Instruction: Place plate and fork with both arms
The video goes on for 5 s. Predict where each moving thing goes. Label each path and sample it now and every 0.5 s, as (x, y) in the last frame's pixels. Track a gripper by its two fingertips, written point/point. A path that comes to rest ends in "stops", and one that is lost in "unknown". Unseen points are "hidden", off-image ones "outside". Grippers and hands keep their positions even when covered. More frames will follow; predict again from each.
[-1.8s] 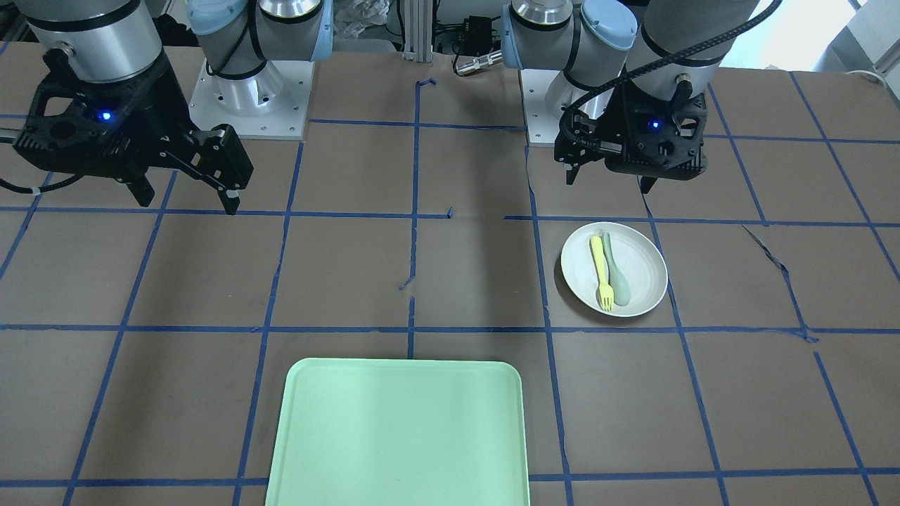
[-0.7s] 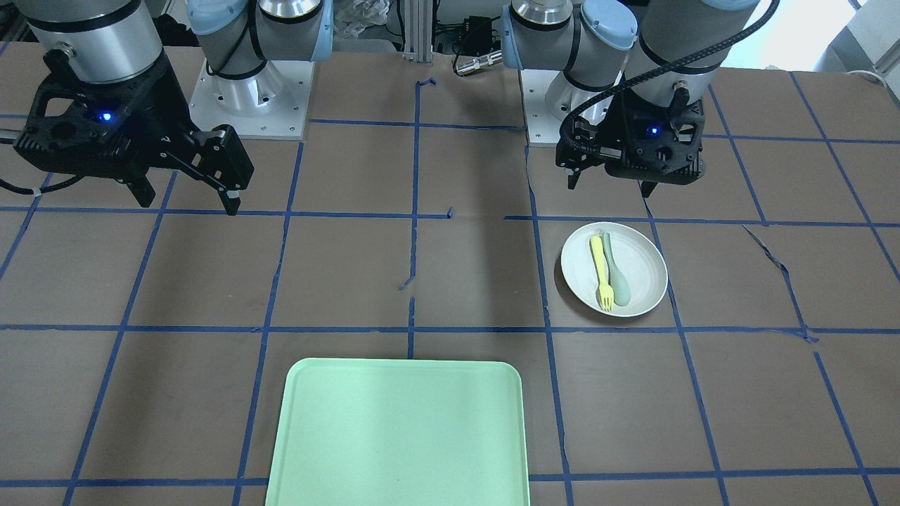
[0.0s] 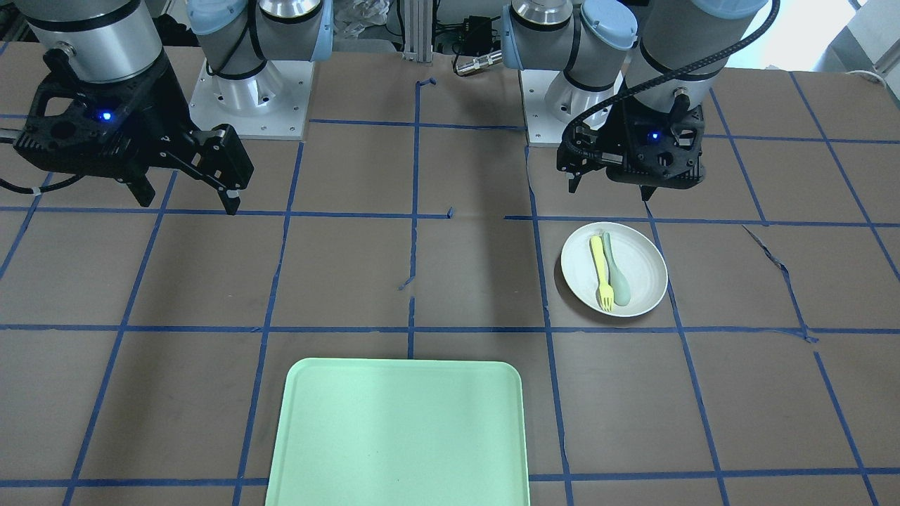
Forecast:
white round plate: (615, 268) (615, 268) (615, 268) (615, 268) (615, 268) (615, 268) (615, 268) (614, 269) (614, 271) (613, 274) (610, 296)
yellow plastic fork: (602, 273) (602, 273) (602, 273) (602, 273) (602, 273) (602, 273) (602, 273) (602, 273) (602, 276) (602, 278) (597, 301)
pale green spoon: (616, 273) (616, 273) (616, 273) (616, 273) (616, 273) (616, 273) (616, 273) (616, 273) (615, 274) (615, 275) (611, 296)
robot's left gripper: (639, 197)/(573, 190) (641, 199)/(575, 193) (684, 220)/(618, 220) (725, 232)/(666, 232) (722, 251)/(671, 250) (703, 261)/(658, 261) (681, 270)/(648, 270) (672, 270)/(641, 271) (657, 267)/(643, 267) (656, 265)/(654, 265) (676, 278)/(675, 278)

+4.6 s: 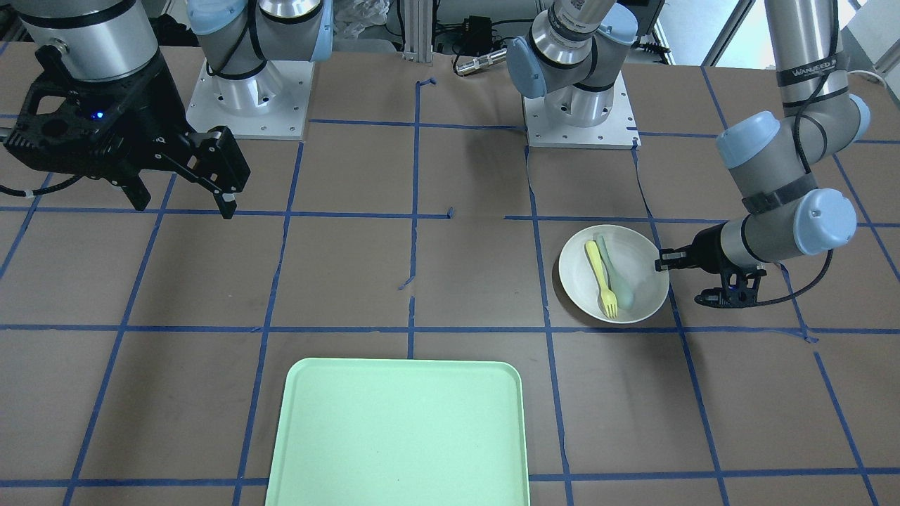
white round plate: (613, 274) (609, 303) (604, 331) (567, 365) (495, 404) (423, 443) (404, 441) (397, 440) stops
yellow plastic fork: (602, 278) (595, 307) (588, 335) (551, 369) (480, 409) (410, 449) (392, 449) stops
pale green spoon: (615, 275) (609, 302) (604, 329) (568, 362) (498, 400) (428, 439) (410, 437) stops
robot's left gripper: (659, 265)/(657, 265) (680, 283)/(678, 283) (678, 315)/(676, 315) (628, 373)/(626, 372) (547, 424)/(545, 424) (489, 442)/(486, 442) (470, 438)/(466, 437) (486, 439)/(458, 434) (569, 406)/(507, 398) (642, 326)/(574, 316) (666, 248)/(595, 240)
robot's right gripper: (228, 215)/(147, 208) (228, 214)/(148, 207) (229, 213)/(148, 206) (229, 213)/(148, 206) (229, 213)/(148, 206) (229, 213)/(148, 206) (229, 213)/(148, 206) (228, 213)/(148, 206) (232, 232)/(151, 225) (270, 342)/(194, 341) (358, 419)/(296, 427)

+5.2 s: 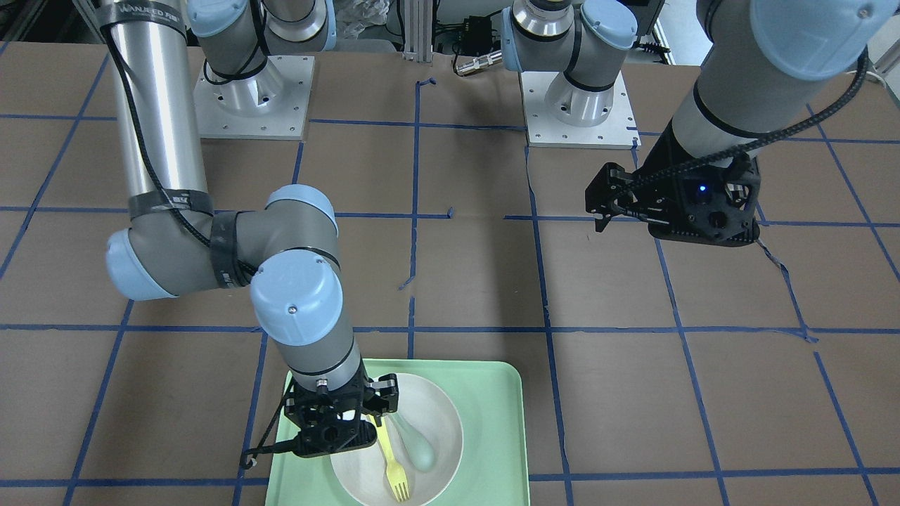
yellow plastic fork: (387, 448) (387, 448) (387, 448) (387, 448) (387, 449) (384, 451) (381, 454) (353, 458) (321, 462) (317, 454) (316, 445)
robot's right gripper: (381, 420)/(328, 430) (401, 439)/(366, 447) (397, 442)/(366, 449) (397, 442)/(366, 449) (395, 442)/(365, 449) (393, 443)/(366, 449) (386, 445)/(374, 447) (383, 444)/(374, 446) (337, 453)/(326, 454) (312, 444)/(303, 445) (323, 432)/(311, 433)

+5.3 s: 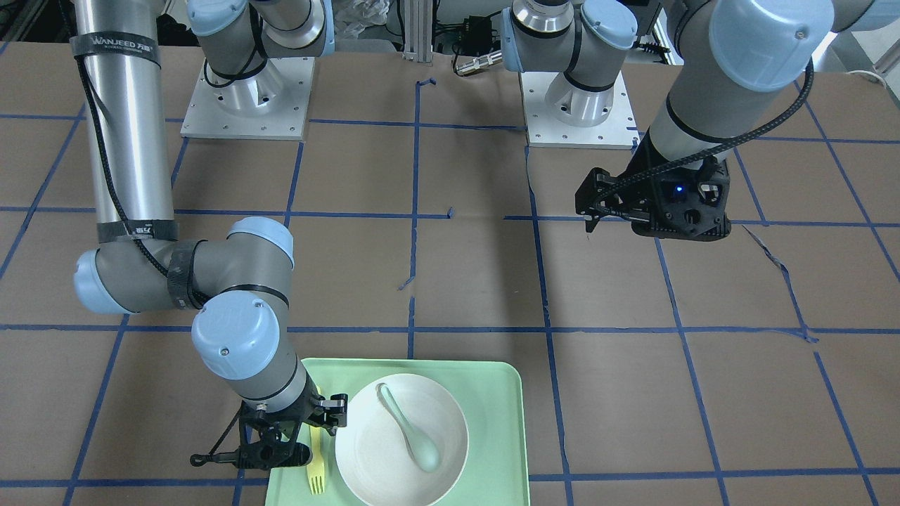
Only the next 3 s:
robot's right gripper: (331, 431)/(296, 433) (312, 410)/(247, 412) (279, 319)/(203, 319) (275, 225)/(196, 226) (281, 214)/(205, 215) (279, 212)/(202, 212) (275, 212)/(199, 212)

